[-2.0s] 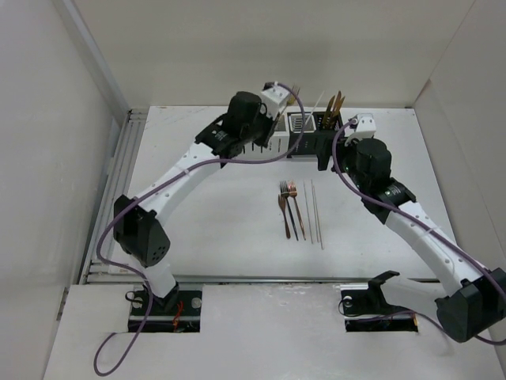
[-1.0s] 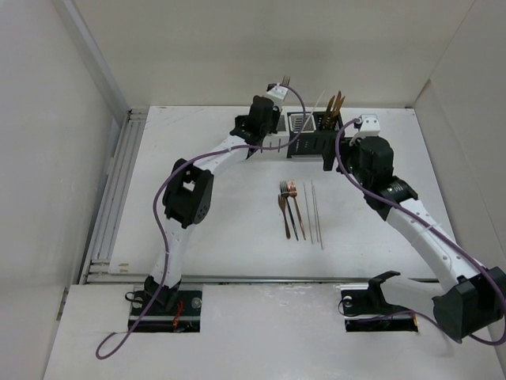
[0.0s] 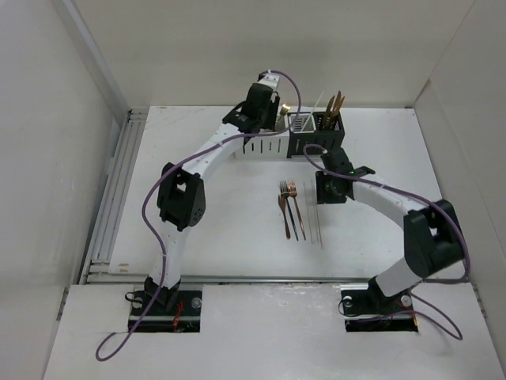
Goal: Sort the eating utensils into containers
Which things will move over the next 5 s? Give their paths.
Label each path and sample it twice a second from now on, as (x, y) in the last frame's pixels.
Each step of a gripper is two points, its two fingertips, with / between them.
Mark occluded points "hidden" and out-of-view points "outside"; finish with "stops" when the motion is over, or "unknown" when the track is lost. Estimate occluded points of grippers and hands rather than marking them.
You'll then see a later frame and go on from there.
white chopstick: (318, 218) (318, 218) (318, 218) (318, 218) (319, 217) (321, 216) (335, 190) (314, 107) hidden hidden (311, 116)
robot's left gripper: (259, 116)/(270, 118) (210, 93)/(224, 94) (193, 123)/(208, 129) (193, 128)/(223, 138) (211, 160)/(236, 178) (211, 159)/(237, 173) (208, 162)/(234, 169) (206, 167)/(233, 169) (205, 171)/(231, 173) (206, 171)/(231, 173) (210, 177)/(233, 180)
robot's right gripper: (319, 202)/(329, 201) (313, 213)/(322, 213) (317, 215)/(322, 215) (318, 214)/(325, 214) (320, 215)/(325, 215) (322, 213)/(322, 213) (336, 181)/(336, 181) (321, 77)/(321, 77) (306, 103)/(306, 103) (311, 102)/(329, 105) (315, 204)/(321, 204)

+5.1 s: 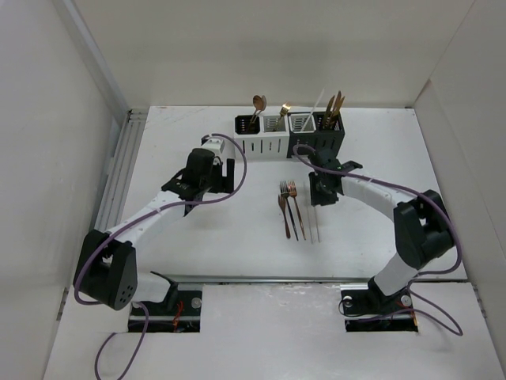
white chopstick: (315, 211) (315, 211) (323, 152) (311, 108) hidden hidden (309, 116) (309, 116) hidden (309, 116) hidden
white chopstick: (308, 212) (308, 212) (308, 212) (308, 212) (308, 212) (308, 212) (309, 212) (309, 210) (308, 110) (304, 92) hidden
robot's right gripper: (314, 204)/(320, 204) (315, 210)/(315, 210) (322, 153)/(322, 153) (307, 90)/(307, 90) (296, 109)/(313, 112) (296, 156)/(306, 156) (306, 217)/(314, 217) (309, 212)/(309, 212) (314, 81)/(314, 81) (303, 102)/(303, 102) (289, 116)/(309, 120)

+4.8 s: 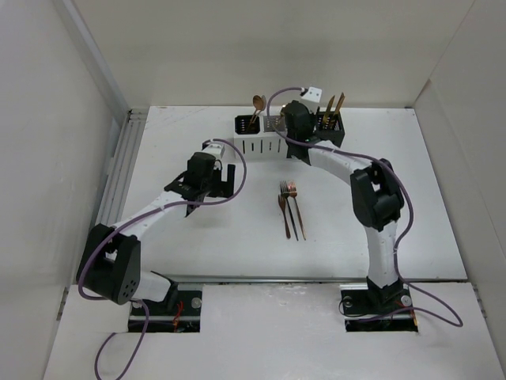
copper fork: (297, 208) (297, 208) (298, 208) (301, 197) (306, 139) (286, 100) (281, 108) (283, 116) stops
black fork: (289, 208) (289, 208) (289, 208) (289, 208) (289, 208) (289, 208) (289, 208) (289, 208) (289, 208) (295, 206) (299, 202)
robot's left gripper: (205, 183)/(231, 187) (207, 180)/(233, 184) (209, 181)/(235, 186) (209, 181)/(235, 185) (209, 181)/(235, 186) (209, 180)/(235, 185) (209, 180)/(235, 185) (229, 177)/(252, 184) (225, 182)/(249, 187) (220, 183)/(245, 188) (218, 184)/(244, 188)
robot's right gripper: (298, 115)/(308, 118) (280, 145)/(289, 143) (293, 205)/(302, 204) (298, 206)/(298, 206) (310, 165)/(310, 165) (281, 80)/(281, 80) (274, 104)/(281, 104) (285, 104)/(295, 104) (292, 209)/(301, 207) (293, 208)/(299, 207) (294, 203)/(294, 203)

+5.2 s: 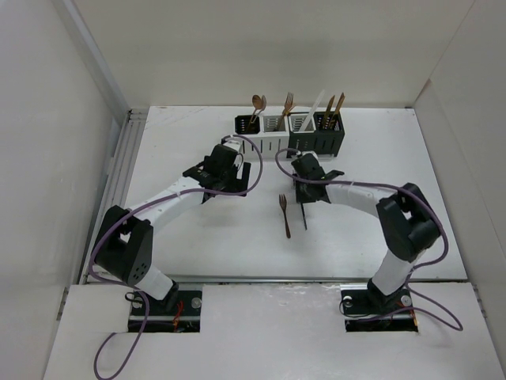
black fork: (300, 199) (287, 109) (279, 105) (283, 115) (283, 115) (283, 115) (283, 115) hidden hidden (283, 115) (283, 115)
brown wooden fork: (285, 215) (285, 215) (285, 215) (285, 215) (285, 215) (284, 212) (283, 159) (281, 71) hidden (283, 123) (283, 123)
robot's left gripper: (218, 183)/(243, 188) (217, 183)/(242, 188) (212, 184)/(238, 188) (212, 184)/(238, 188) (203, 182)/(230, 185) (200, 184)/(227, 187) (199, 184)/(227, 187) (194, 182)/(222, 184) stops
robot's right gripper: (300, 198)/(300, 198) (286, 92)/(286, 92) (278, 106)/(278, 106) (264, 122)/(290, 119) (280, 213)/(295, 208) (282, 225)/(283, 225) (282, 171)/(282, 171) (276, 99)/(276, 99) (272, 122)/(275, 122) (290, 104)/(317, 106) (369, 171)/(394, 185)

